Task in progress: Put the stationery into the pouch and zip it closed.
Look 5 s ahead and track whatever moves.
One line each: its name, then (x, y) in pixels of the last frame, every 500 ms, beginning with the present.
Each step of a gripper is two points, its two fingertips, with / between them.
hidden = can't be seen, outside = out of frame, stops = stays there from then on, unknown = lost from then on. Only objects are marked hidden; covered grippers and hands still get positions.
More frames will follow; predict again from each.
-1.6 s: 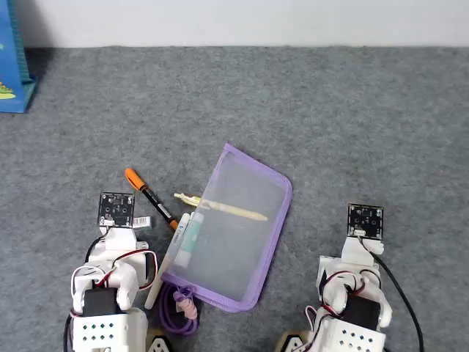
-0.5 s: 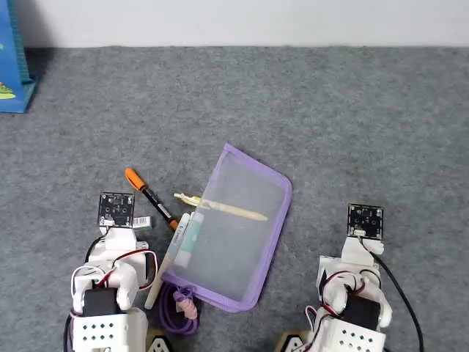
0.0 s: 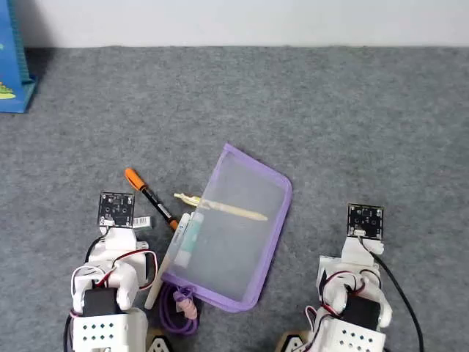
purple mesh zipper pouch: (229, 230) (229, 230) (229, 230) (229, 230) (229, 230) (229, 230) (229, 230) (229, 229) (230, 227) (234, 224) (238, 219)
right gripper: (344, 265)/(352, 267) (344, 265)/(352, 267) (344, 265)/(352, 267) (334, 261)/(342, 261) (310, 249)/(318, 246) (280, 254)/(290, 247) (246, 290)/(257, 279) (224, 315)/(234, 304) (228, 297)/(238, 287) (237, 283)/(246, 273) (236, 294)/(246, 285)

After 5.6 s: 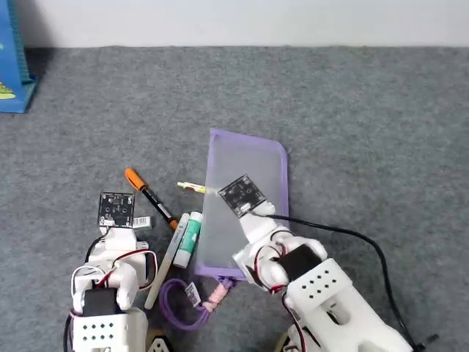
purple mesh zipper pouch: (244, 208) (244, 208) (245, 185) (245, 162) (246, 149) (246, 149) (247, 150) (247, 149) (248, 150) (250, 152) (252, 153)
yellow click pen: (224, 194) (224, 194) (226, 184) (228, 175) (229, 169) (229, 169) (229, 169) (229, 169) (228, 171) (227, 174) (227, 178)
left gripper: (122, 249)/(129, 249) (122, 249)/(129, 249) (122, 249)/(129, 249) (122, 249)/(129, 249) (122, 249)/(129, 249) (122, 249)/(129, 249) (122, 249)/(129, 249) (122, 249)/(129, 249) (129, 246)/(137, 247) (139, 242)/(147, 244) (148, 238)/(156, 241)
right gripper: (251, 263)/(260, 254) (241, 283)/(251, 274) (241, 256)/(250, 247) (240, 228)/(250, 220) (234, 216)/(246, 208) (221, 227)/(236, 217) (208, 238)/(227, 226) (214, 243)/(226, 236) (222, 240)/(232, 234) (230, 235)/(239, 230) (237, 231)/(247, 225)

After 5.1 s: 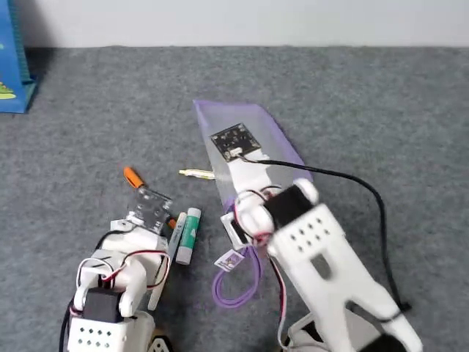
purple mesh zipper pouch: (252, 153) (249, 161) (245, 168) (244, 166) (246, 171) (242, 179) (231, 176) (250, 183) (254, 186) (243, 186) (192, 175)
left gripper: (150, 238)/(158, 241) (165, 218)/(194, 228) (180, 199)/(229, 216) (177, 195)/(223, 209) (176, 193)/(205, 202) (171, 193)/(178, 196) (163, 190)/(169, 191) (170, 191)/(185, 195) (180, 196)/(198, 207) (175, 197)/(191, 206) (134, 186)/(143, 189)
right gripper: (239, 230)/(248, 224) (239, 233)/(248, 227) (238, 236)/(248, 230) (232, 244)/(245, 236) (228, 252)/(243, 243) (243, 252)/(258, 243) (280, 247)/(298, 237) (288, 250)/(305, 241) (288, 250)/(305, 241) (287, 249)/(304, 239) (289, 238)/(315, 231)

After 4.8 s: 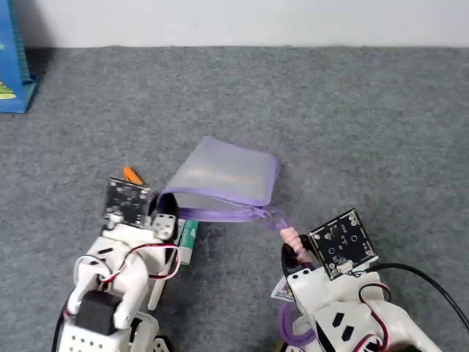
purple mesh zipper pouch: (222, 182) (148, 165) (141, 183) (125, 183) (125, 183) (125, 183) (125, 183) (126, 182) (132, 177) (130, 160) (131, 154)
yellow click pen: (226, 178) (226, 178) (226, 178) (226, 178) (226, 178) (229, 181) (241, 188) (267, 198) (262, 189) (205, 150) (165, 116)
left gripper: (158, 193)/(168, 194) (97, 177)/(105, 181) (89, 189)/(96, 190) (74, 191)/(81, 191) (75, 192)/(82, 192) (76, 194)/(83, 194) (76, 194)/(83, 194) (79, 193)/(85, 193) (86, 183)/(94, 183) (85, 169)/(94, 168) (87, 166)/(96, 164)
right gripper: (286, 246)/(303, 238) (294, 227)/(331, 222) (280, 200)/(310, 191) (251, 191)/(275, 178) (224, 189)/(244, 174) (220, 187)/(235, 175) (234, 186)/(243, 181) (259, 193)/(267, 187) (254, 186)/(264, 180) (197, 155)/(211, 149) (155, 119)/(170, 114)

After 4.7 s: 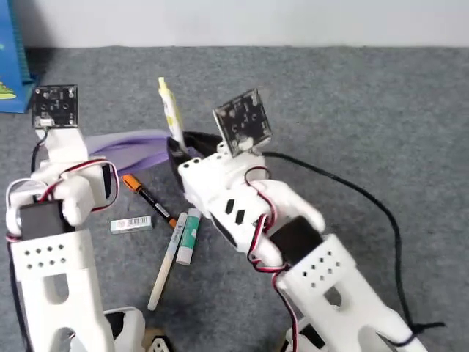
purple mesh zipper pouch: (130, 154) (132, 154) (131, 153) (129, 152) (127, 152) (119, 153) (114, 154) stops
yellow click pen: (178, 133) (156, 104) (164, 121) (173, 138) (134, 157) (112, 160) (106, 161) stops
green and white glue stick: (188, 236) (188, 236) (188, 236) (188, 236) (188, 236) (188, 236) (188, 236) (188, 237) (194, 246) (201, 247) (197, 222)
left gripper: (86, 166)/(95, 164) (87, 166)/(96, 164) (87, 166)/(96, 164) (87, 166)/(96, 164) (87, 166)/(96, 164) (77, 168)/(85, 166) (69, 169)/(78, 167) stops
right gripper: (169, 139)/(184, 133) (145, 106)/(161, 100) (142, 116)/(161, 104) (140, 125)/(161, 108) (137, 135)/(146, 127) (167, 160)/(179, 154) (190, 196)/(208, 186) (187, 223)/(208, 212) (187, 233)/(206, 224) (192, 226)/(208, 220) (188, 202)/(204, 195)

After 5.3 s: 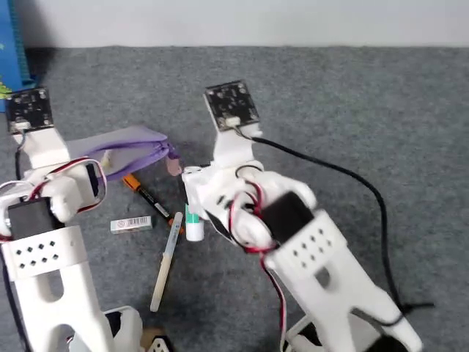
yellow click pen: (106, 161) (112, 161) (113, 161) (113, 162) (111, 163) (106, 163) (102, 164) (98, 165) (93, 165) stops
green and white glue stick: (194, 208) (171, 184) (144, 163) (136, 153) hidden hidden hidden hidden hidden hidden hidden
cream pen with white cap: (166, 262) (166, 262) (166, 262) (166, 262) (166, 262) (166, 262) (166, 262) (166, 262) (175, 262) (189, 256) (201, 240)
left gripper: (73, 168)/(81, 166) (80, 167)/(89, 165) (82, 167)/(91, 165) (84, 169)/(92, 166) (83, 170)/(92, 167) (80, 170)/(89, 168) (75, 171)/(84, 169) (69, 172)/(78, 170) stops
right gripper: (185, 188)/(202, 180) (161, 171)/(181, 152) (130, 158)/(147, 138) (124, 152)/(139, 134) (139, 154)/(157, 136) (166, 159)/(185, 141) (172, 187)/(192, 170) (173, 219)/(194, 205) (175, 233)/(191, 224) (181, 228)/(192, 222) (193, 212)/(205, 207)

